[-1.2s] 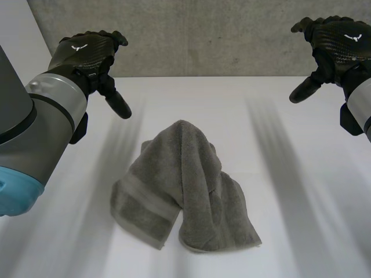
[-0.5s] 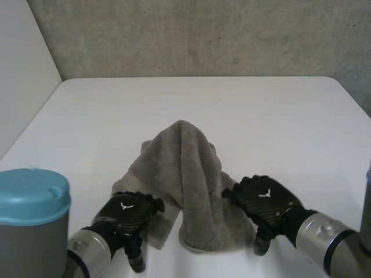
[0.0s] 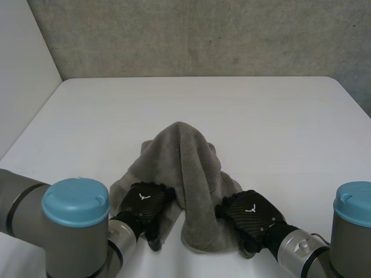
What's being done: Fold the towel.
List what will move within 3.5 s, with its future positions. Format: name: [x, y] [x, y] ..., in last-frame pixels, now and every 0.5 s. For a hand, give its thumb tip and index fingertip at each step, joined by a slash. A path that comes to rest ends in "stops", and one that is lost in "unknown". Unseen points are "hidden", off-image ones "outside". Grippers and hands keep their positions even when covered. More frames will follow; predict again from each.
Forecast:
gray towel: [184, 193] [190, 185] [197, 171] [200, 186] [201, 111] [198, 93] [194, 157] [195, 158]
left robot hand: [156, 248]/[173, 198] [146, 218]/[159, 176] [118, 165]/[125, 131] [113, 186]/[120, 160] outside outside [104, 178]/[114, 154] [109, 193]/[122, 165]
right robot hand: [247, 255]/[218, 214] [262, 221]/[242, 191] [295, 166]/[283, 146] [299, 180]/[287, 163] outside outside [288, 181]/[276, 166] [285, 186]/[275, 173]

